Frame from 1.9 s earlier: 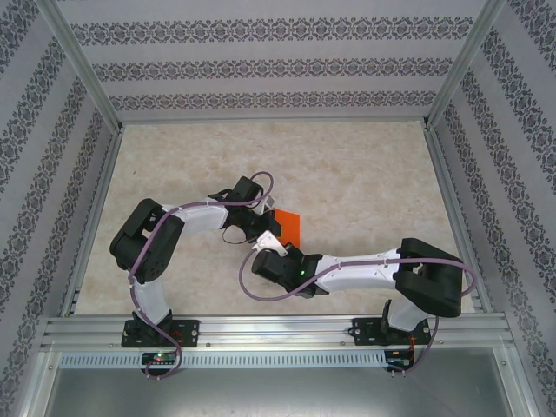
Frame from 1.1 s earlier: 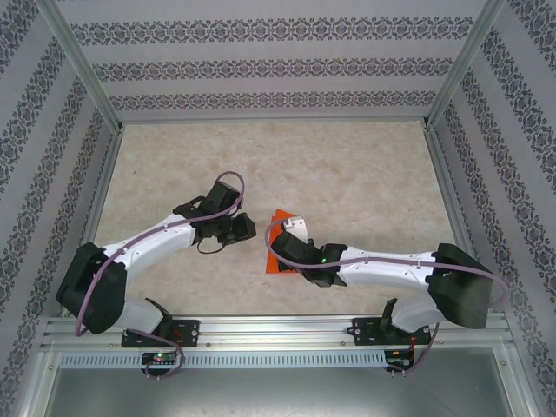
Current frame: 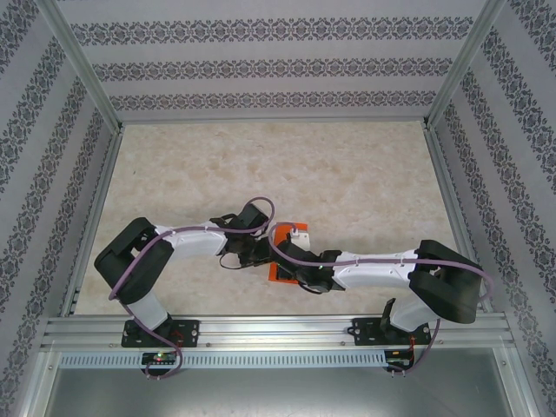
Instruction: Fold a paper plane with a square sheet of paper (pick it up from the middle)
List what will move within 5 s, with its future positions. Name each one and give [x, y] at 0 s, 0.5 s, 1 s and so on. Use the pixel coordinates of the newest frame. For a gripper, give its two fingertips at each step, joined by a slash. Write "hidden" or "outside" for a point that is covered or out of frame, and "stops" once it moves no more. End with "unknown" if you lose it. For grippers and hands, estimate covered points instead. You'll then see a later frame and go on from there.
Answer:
robot's right gripper: [283, 264]/[283, 264] [281, 263]/[281, 263] [285, 261]/[285, 261] [289, 258]/[289, 258] [292, 254]/[293, 254] [290, 260]/[291, 260] [292, 257]/[293, 257] stops

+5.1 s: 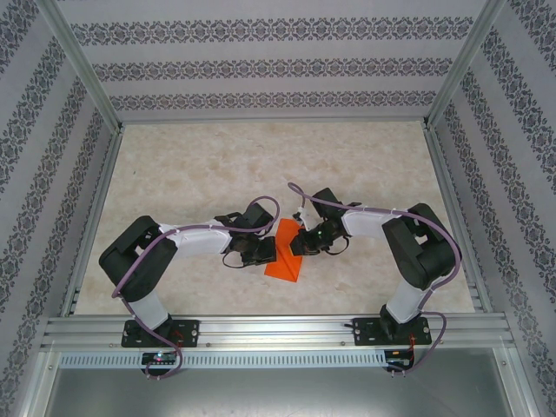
robot's left gripper: [272, 261]/[273, 261] [271, 261]/[272, 261] [273, 255]/[274, 255] [281, 246]/[283, 245] [281, 250]/[282, 250] [281, 250]/[282, 249] [281, 242]/[284, 241] [277, 266]/[277, 266] stops

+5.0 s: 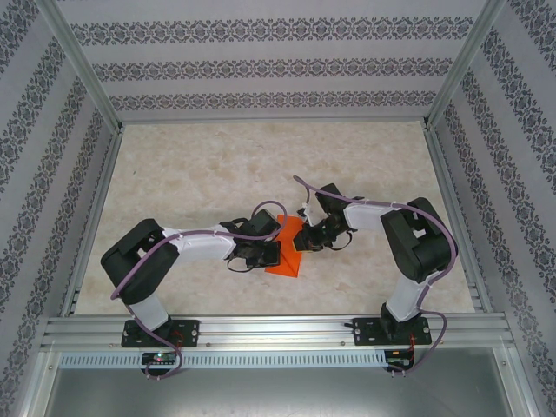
robot's left gripper: [275, 263]/[276, 263] [275, 263]/[275, 263] [275, 262]/[275, 262] [274, 262]/[275, 262] [274, 262]/[275, 262] [274, 248]/[276, 247] [280, 248]/[282, 248] [279, 242]/[281, 242] [277, 242]/[278, 241] [278, 238]/[281, 237] [279, 247]/[281, 246]

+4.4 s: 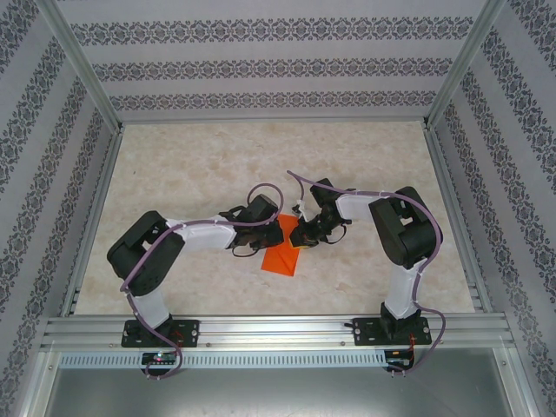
robot's right gripper: [290, 248]/[291, 248] [289, 248]/[291, 248] [290, 244]/[295, 245] [289, 252]/[290, 252] [280, 258]/[280, 258] [282, 264]/[284, 265] [289, 268]/[291, 268] [285, 265]/[288, 266] [293, 270]/[296, 270] [284, 261]/[287, 261] [286, 269]/[288, 270]

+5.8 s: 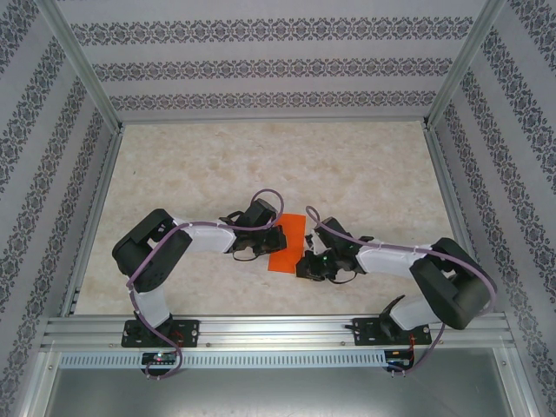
robot's left gripper: [283, 246]/[284, 246] [284, 246]/[284, 246] [282, 245]/[287, 243] [285, 252]/[286, 251] [277, 244]/[278, 244] [264, 228]/[267, 227] [282, 246]/[284, 246] [283, 247]/[284, 246] [282, 246]/[283, 246] [280, 245]/[282, 244] [281, 236]/[283, 236]
robot's right gripper: [295, 276]/[297, 277] [285, 262]/[287, 262] [290, 266]/[291, 267] [290, 266]/[291, 267] [291, 267]/[291, 267] [290, 267]/[291, 267] [291, 268]/[293, 269] [282, 256]/[284, 257] [290, 269]/[292, 270] [299, 261]/[306, 264] [298, 253]/[308, 258]

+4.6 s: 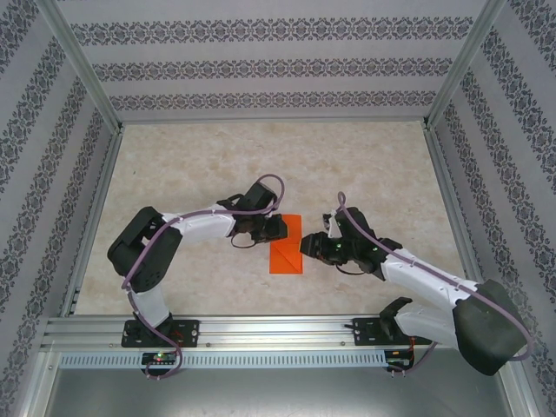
robot's left gripper: [282, 237]/[285, 236] [281, 238]/[283, 238] [279, 248]/[280, 247] stops
robot's right gripper: [299, 249]/[307, 253] [296, 252]/[305, 256] [293, 250]/[301, 255] [293, 250]/[301, 254] [295, 250]/[303, 254] [295, 251]/[302, 255] [292, 253]/[298, 256] [290, 249]/[296, 253] [291, 242]/[298, 248] stops

